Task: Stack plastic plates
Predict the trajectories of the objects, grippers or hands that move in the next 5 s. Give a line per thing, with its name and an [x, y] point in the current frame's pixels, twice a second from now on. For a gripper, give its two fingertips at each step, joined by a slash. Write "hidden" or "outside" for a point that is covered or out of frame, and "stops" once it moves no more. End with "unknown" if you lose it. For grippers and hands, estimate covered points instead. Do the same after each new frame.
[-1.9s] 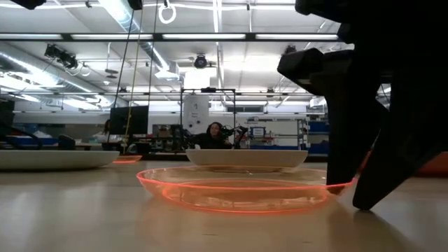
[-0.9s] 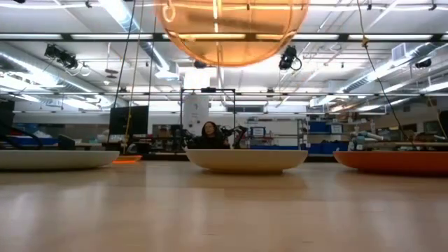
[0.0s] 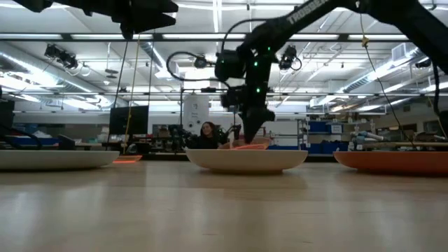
translucent orange plate: [119, 160] [119, 160] [119, 160] [119, 160] [119, 160] [119, 160] [119, 160] [117, 160] [120, 158] [125, 152] [157, 133]
robot's left gripper: [175, 21]/[178, 9] [170, 16]/[173, 3] [163, 56]/[170, 49] [134, 101]/[144, 99] [129, 122]/[138, 124] [136, 144]/[151, 149] [131, 153]/[144, 158] [137, 156]/[141, 157] [143, 154]/[143, 154] [147, 144]/[147, 144] [175, 120]/[175, 120]
robot's right gripper: [246, 141]/[246, 141] [239, 154]/[239, 153] [236, 142]/[234, 138] [262, 102]/[260, 101] [247, 47]/[249, 52] [262, 16]/[262, 24] [264, 18]/[264, 25] stops

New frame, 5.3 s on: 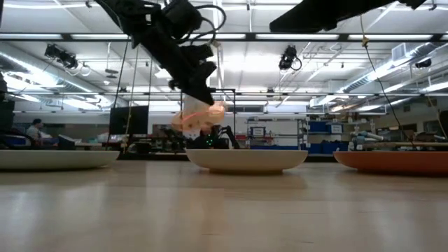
translucent orange plate: [199, 118] [230, 139] [227, 150] hidden hidden hidden hidden hidden [225, 159] stops
beige plate: [246, 160] [246, 160] [246, 160] [246, 160] [246, 160] [246, 160] [251, 158] [257, 155] [309, 121] [352, 129] [388, 143]
robot's left gripper: [212, 103]/[212, 103] [238, 129]/[238, 129] [235, 145]/[235, 145] [233, 150]/[234, 151] [235, 100]/[239, 101] [222, 27]/[222, 20] [215, 23]/[214, 15] [212, 21]/[210, 14] [210, 23]/[208, 16] [206, 21]/[204, 11] [206, 21]/[204, 12]
robot's right gripper: [269, 27]/[269, 30] [302, 15]/[301, 19] [299, 23]/[298, 26] [299, 23]/[298, 27] [296, 32]/[291, 36] [267, 105]/[257, 102] [282, 176]/[275, 167] [279, 175]/[274, 171] [320, 116]/[319, 116] [431, 105]/[431, 105] [427, 147]/[427, 146]

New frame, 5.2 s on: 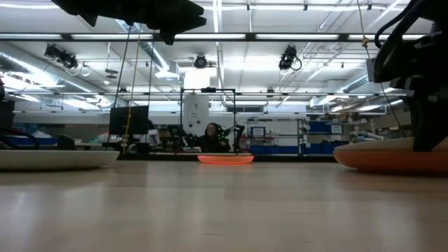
off-white plate: [46, 160] [46, 160] [46, 160] [46, 160] [46, 160] [46, 160] [46, 160] [78, 159] [190, 114] [234, 89] [240, 87]
robot's left gripper: [206, 21]/[203, 12] [206, 21]/[204, 12] [207, 14]/[204, 4] [207, 4]/outside [198, 23]/[194, 11] [110, 102]/[112, 97] [92, 149]/[98, 152] [104, 165]/[105, 166] [142, 115]/[140, 116] [178, 96]/[176, 97] [183, 91]/[180, 92]
robot's right gripper: [420, 154]/[419, 154] [418, 153]/[417, 153] [411, 152]/[409, 150] [415, 151]/[409, 146] [392, 103]/[383, 101] [299, 69]/[296, 68] [289, 90]/[288, 86] [283, 91]/[279, 85] [297, 62]/[279, 52] [311, 85]/[284, 70] [301, 103]/[292, 98]

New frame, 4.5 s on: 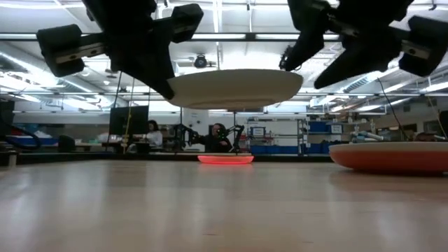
beige plate: [399, 153] [399, 153] [399, 153] [399, 153] [399, 153] [398, 153] [394, 153] [391, 153] stops
off-white plate: [234, 89] [240, 87] [254, 86] [311, 87] [363, 101] [398, 129] [394, 132] [391, 136] [389, 140] [389, 143] [389, 143]
opaque orange plate: [399, 162] [399, 162] [399, 162] [399, 162] [399, 162] [398, 162] [394, 162] [391, 162] stops
robot's left gripper: [178, 96]/[176, 97] [183, 91]/[180, 92] [195, 86]/[179, 93] [175, 50]/[162, 48] [175, 52]/[177, 45] [198, 32]/[201, 22] [197, 33]/[200, 24] [197, 32]/[200, 23] [197, 32]/[200, 22] [200, 22]/[202, 10] [194, 1]/outside
robot's right gripper: [311, 85]/[284, 70] [301, 103]/[292, 98] [297, 99]/[295, 98] [313, 92]/[311, 91] [443, 94]/[440, 94] [444, 131]/[441, 130] [440, 147]/[437, 145] [431, 147]/[420, 141] [425, 111]/[410, 106] [402, 102]/[390, 99] outside/[309, 7]

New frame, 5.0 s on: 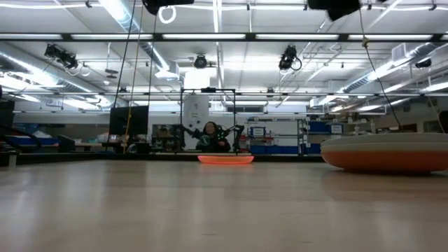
robot's left gripper: [194, 1]/outside [186, 48]/[187, 40] [147, 43]/[145, 33] [125, 32]/[119, 19] [121, 33]/[110, 19] [121, 46]/[111, 33] [124, 70]/[118, 62] [122, 61]/[121, 61] [116, 62]/[116, 62] [117, 54]/[117, 54] [117, 55]/[117, 54]
robot's right gripper: outside/[309, 7] [251, 35]/[249, 39] [263, 28]/[263, 31] [293, 30]/[293, 31] [323, 38]/[323, 38] [333, 67]/[333, 68] [339, 66]/[339, 66] [340, 65]/[340, 65] [344, 66]/[344, 66] stops

